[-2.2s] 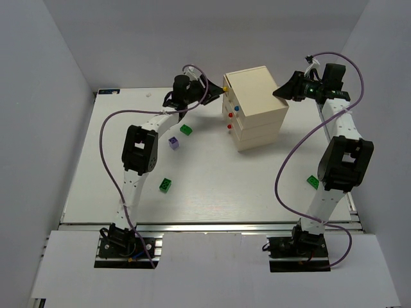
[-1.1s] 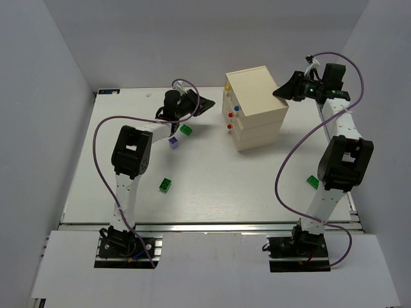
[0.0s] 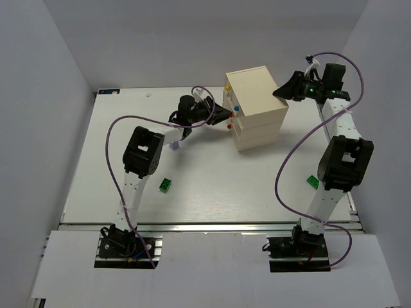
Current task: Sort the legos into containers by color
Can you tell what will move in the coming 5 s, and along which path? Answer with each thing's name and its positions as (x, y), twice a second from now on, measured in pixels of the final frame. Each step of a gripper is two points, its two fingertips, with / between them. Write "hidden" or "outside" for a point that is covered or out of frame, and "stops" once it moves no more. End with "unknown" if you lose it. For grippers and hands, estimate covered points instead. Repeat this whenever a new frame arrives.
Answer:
wide cream drawer with red knob: (247, 113) (247, 113) (247, 113) (247, 113) (247, 113) (247, 113) (245, 113) (240, 114) (234, 116) stops
robot's left gripper: (229, 117)/(231, 113) (230, 115)/(232, 112) (230, 116)/(232, 113) (230, 117)/(232, 113) (231, 116)/(232, 114) (230, 116)/(231, 114) (227, 116)/(228, 114) (218, 118)/(219, 115) (214, 121)/(217, 114) (199, 117)/(205, 110) (169, 116)/(170, 115)
robot's right gripper: (273, 93)/(277, 94) (273, 94)/(277, 94) (273, 93)/(277, 94) (273, 93)/(277, 94) (273, 93)/(277, 94) (273, 93)/(277, 94) (274, 93)/(277, 94) (274, 93)/(277, 94) (270, 95)/(278, 97) (283, 97)/(292, 99) (295, 139)/(301, 133)

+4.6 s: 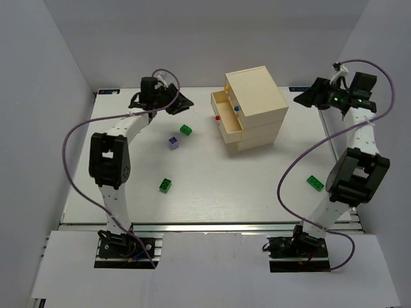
long flat green lego: (315, 183) (315, 183) (316, 183) (317, 182) (317, 182) (317, 183) (318, 184) (313, 181) (273, 155) (237, 129) (213, 112)
robot's left gripper: (189, 107)/(193, 104) (155, 127)/(169, 124) (139, 151)/(159, 150) (138, 150)/(157, 150) (138, 151)/(158, 151) (139, 152)/(158, 151) (139, 152)/(158, 151) (140, 153)/(159, 152) (136, 156)/(154, 152) (136, 162)/(154, 157) (138, 165)/(156, 160)
robot's right gripper: (294, 98)/(304, 99) (291, 164)/(303, 152) (304, 177)/(318, 166) (310, 178)/(323, 168) (308, 178)/(321, 169) (303, 183)/(320, 178) (305, 184)/(320, 181) (312, 184)/(318, 182) (276, 167)/(278, 161) (226, 117)/(229, 111) (215, 112)/(221, 108)

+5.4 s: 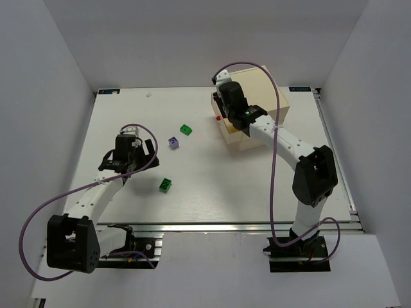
green lego brick: (165, 185) (165, 185) (165, 185) (165, 185) (165, 185) (166, 184) hidden (231, 119) (235, 121) stops
robot's left gripper: (139, 166)/(157, 160) (143, 166)/(161, 162) (154, 174)/(167, 173) (158, 178)/(177, 180) (157, 185)/(170, 186) (165, 178)/(173, 178) (219, 108)/(225, 107) (227, 108)/(236, 104) (217, 103)/(217, 103) (179, 114)/(190, 106) (180, 127)/(190, 118)
robot's right gripper: (226, 106)/(233, 103) (220, 110)/(233, 104) (211, 120)/(218, 112) (217, 138)/(228, 123) (228, 136)/(240, 122) (238, 132)/(247, 122) (260, 120)/(260, 120) (265, 119)/(265, 119) stops

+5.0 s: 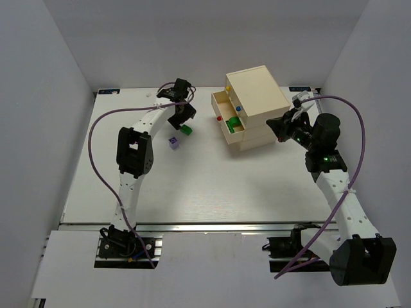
green lego brick: (186, 130) (186, 130) (186, 130) (189, 124) (202, 111) (220, 103) (226, 105) (229, 121) stops
robot's left gripper: (181, 128)/(190, 118) (183, 133)/(190, 126) (182, 133)/(188, 127) (185, 130)/(191, 126) (205, 97)/(210, 95) (219, 103)/(222, 101) (223, 101)/(227, 98) (227, 100)/(228, 99) (207, 122)/(211, 118) (204, 130)/(212, 121) (208, 129)/(216, 120)
robot's right gripper: (267, 120)/(267, 120) (269, 120)/(269, 120) (271, 119)/(271, 119) (272, 118)/(272, 118) (271, 121)/(271, 121) (272, 120)/(272, 120) (272, 120)/(272, 120) (274, 121)/(276, 119) (271, 105)/(283, 98) (270, 82)/(283, 81) (275, 88)/(279, 88)

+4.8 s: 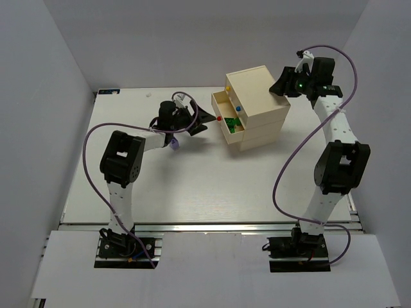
wide cream drawer with red knob: (234, 116) (236, 115) (243, 114) (249, 113) stops
robot's left gripper: (207, 127)/(215, 118) (211, 126)/(218, 118) (218, 124)/(226, 116) (225, 122)/(234, 115) (220, 130)/(229, 121) (217, 131)/(222, 123) (223, 128)/(226, 123) (226, 130)/(229, 125) (229, 130)/(232, 124) stops

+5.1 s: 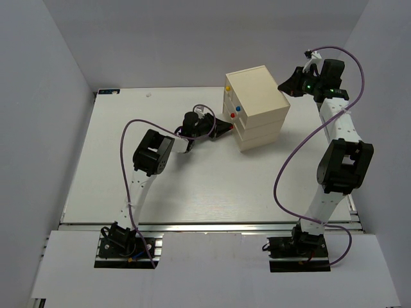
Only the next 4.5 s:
wide cream drawer with red knob: (245, 124) (244, 125) (237, 128) stops
robot's left gripper: (231, 128)/(232, 125) (229, 129)/(230, 127) (220, 132)/(221, 130) (216, 134)/(220, 123) (212, 132)/(219, 121) (190, 108)/(206, 103) (152, 136)/(167, 130) (159, 150)/(174, 143) (165, 143)/(181, 137) (167, 145)/(181, 140)
robot's right gripper: (278, 88)/(278, 88) (278, 88)/(278, 88) (277, 88)/(277, 88) (273, 90)/(278, 89) (274, 94)/(284, 94) (287, 105)/(297, 100) (241, 129)/(247, 119) (237, 139)/(245, 127) (239, 143)/(248, 131) (240, 143)/(249, 130)

